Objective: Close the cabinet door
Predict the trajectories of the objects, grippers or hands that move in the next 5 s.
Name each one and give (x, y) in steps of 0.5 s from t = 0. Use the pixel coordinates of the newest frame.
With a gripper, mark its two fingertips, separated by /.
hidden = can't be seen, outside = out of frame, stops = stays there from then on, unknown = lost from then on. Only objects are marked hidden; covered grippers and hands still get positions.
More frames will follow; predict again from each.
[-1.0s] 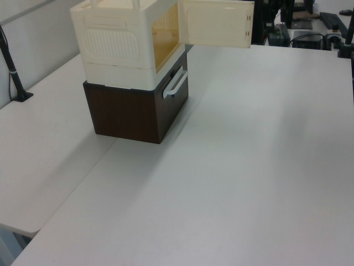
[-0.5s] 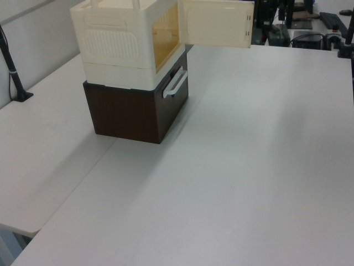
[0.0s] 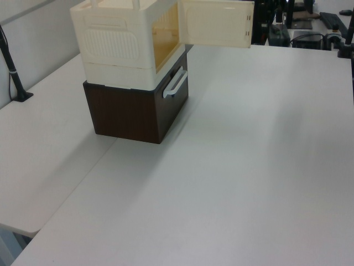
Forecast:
cream cabinet door: (217, 23) (217, 23) (217, 23) (217, 23) (217, 23) (217, 23) (217, 23) (211, 28) (198, 33) (186, 36) (172, 37)
gripper: (280, 22)/(267, 33) (278, 23)/(266, 33) (277, 23)/(265, 33) (277, 27)/(265, 37) (276, 29)/(265, 38) (272, 35)/(270, 38) (258, 31)/(258, 31) (247, 26)/(247, 26) (223, 38)/(223, 40) (197, 53)/(196, 54) (175, 53)/(174, 54)

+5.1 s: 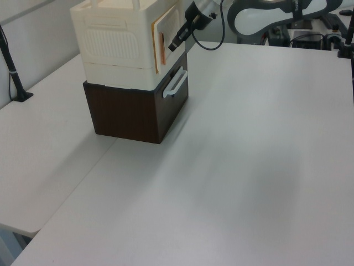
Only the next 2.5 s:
gripper: (172, 50)/(172, 51) (166, 43)/(165, 44) (164, 40)/(163, 41) (176, 54)/(175, 55) (223, 64)/(222, 65) (265, 43)/(259, 48)

